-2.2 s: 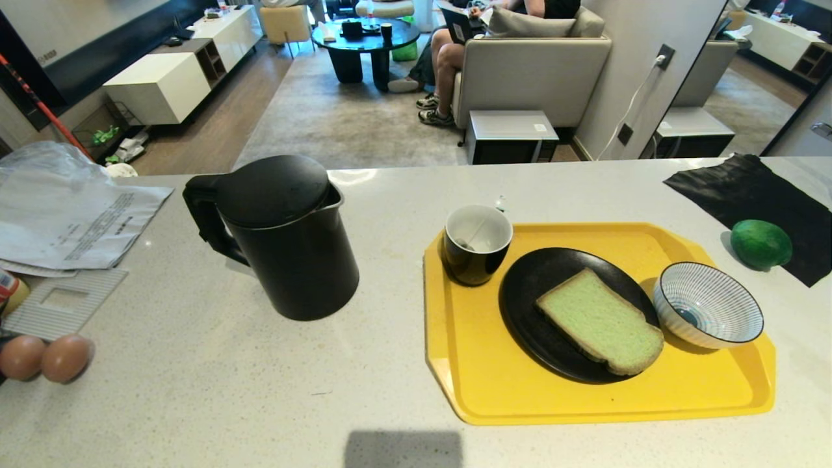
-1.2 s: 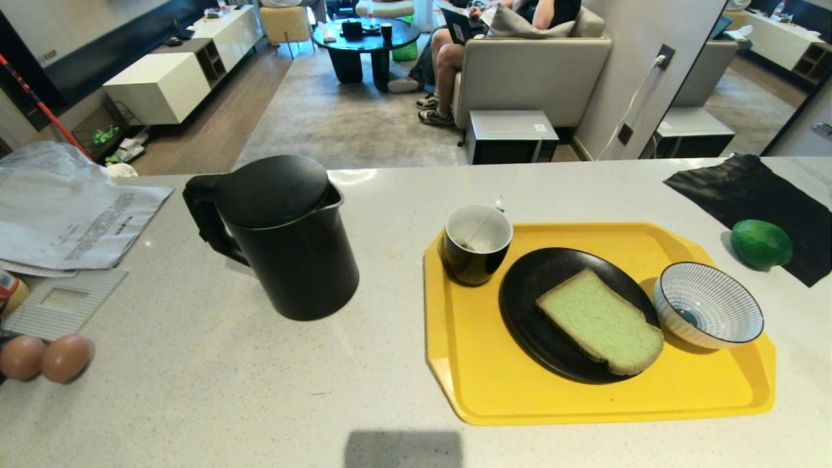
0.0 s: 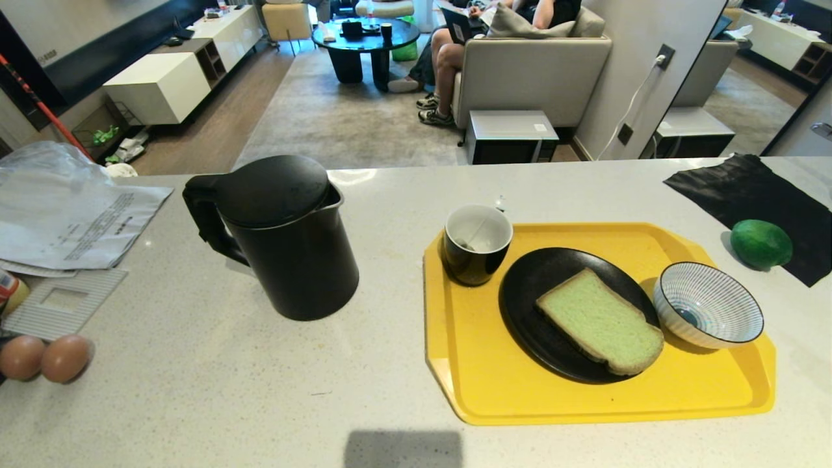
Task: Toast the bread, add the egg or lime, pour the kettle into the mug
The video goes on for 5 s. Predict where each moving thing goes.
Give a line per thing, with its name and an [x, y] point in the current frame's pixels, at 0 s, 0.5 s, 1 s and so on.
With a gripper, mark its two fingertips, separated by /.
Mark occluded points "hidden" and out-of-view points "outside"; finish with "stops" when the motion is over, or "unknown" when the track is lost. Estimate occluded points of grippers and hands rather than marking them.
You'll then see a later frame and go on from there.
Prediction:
robot's right gripper: outside outside outside outside outside [821, 404]/[823, 405] [812, 393]/outside [756, 391]/[821, 435] [712, 361]/[791, 409] [685, 358]/[778, 397] [671, 355]/[772, 392]

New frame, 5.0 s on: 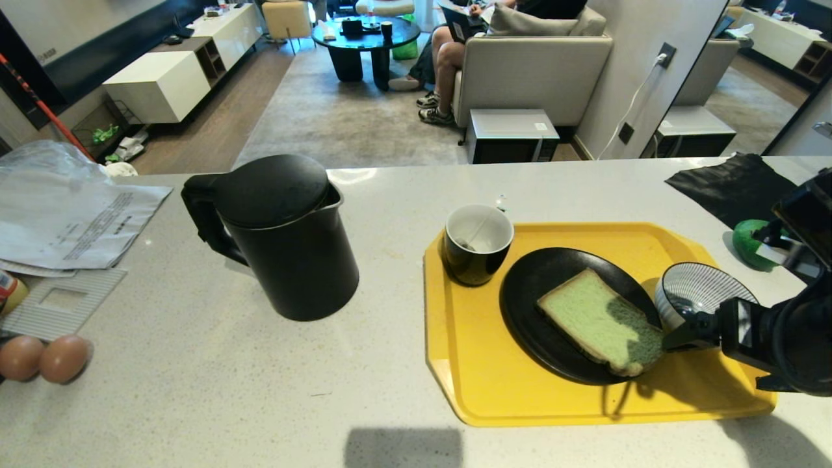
green bread slice: [602, 322] [602, 322] [602, 322] [602, 322] [602, 322] [602, 322] [601, 323] [601, 325] [609, 324] [618, 323] [636, 305]
robot's right gripper: [671, 355]/[772, 392] [652, 345]/[750, 391] [640, 344]/[735, 387] [624, 333]/[714, 375] [619, 332]/[708, 374] [622, 333]/[705, 375] [641, 357]/[660, 367] [647, 361]/[650, 362] [664, 353]/[667, 355] [674, 346]/[677, 348] [692, 305]/[695, 307]

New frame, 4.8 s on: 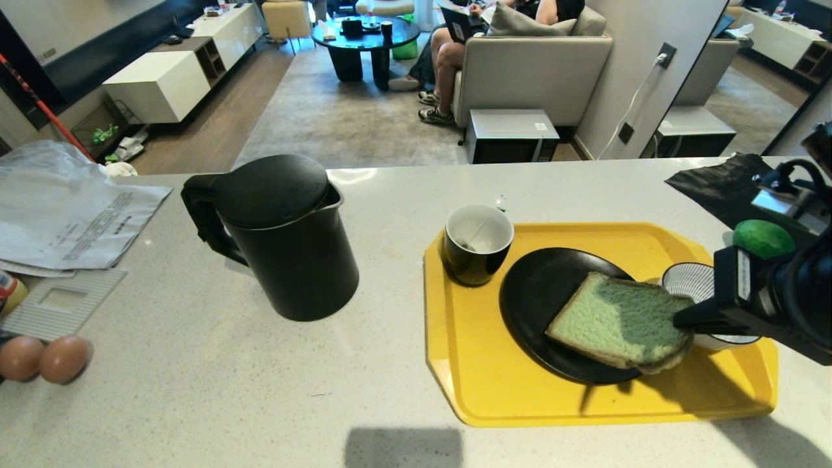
green bread slice: [623, 322] [656, 280] [690, 237] [723, 197] [738, 196] [753, 195] [766, 198] [776, 210] [783, 223] [784, 230] [785, 235]
robot's right gripper: [685, 332]/[688, 333] [709, 267]/[712, 268] [750, 220]/[753, 220] [806, 199]/[810, 200] outside outside outside outside outside outside outside

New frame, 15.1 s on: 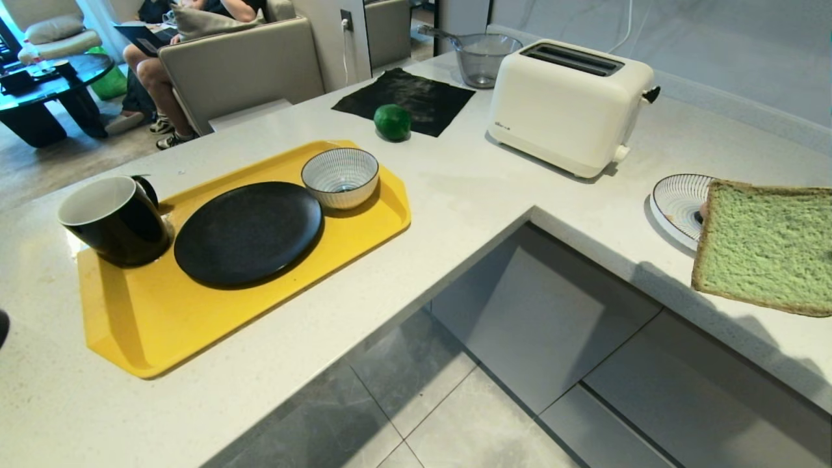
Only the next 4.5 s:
green bread slice: [784, 248] [784, 241] [792, 234] [792, 227] [793, 223] [795, 219] [798, 215] [799, 212] [782, 192] [760, 177]

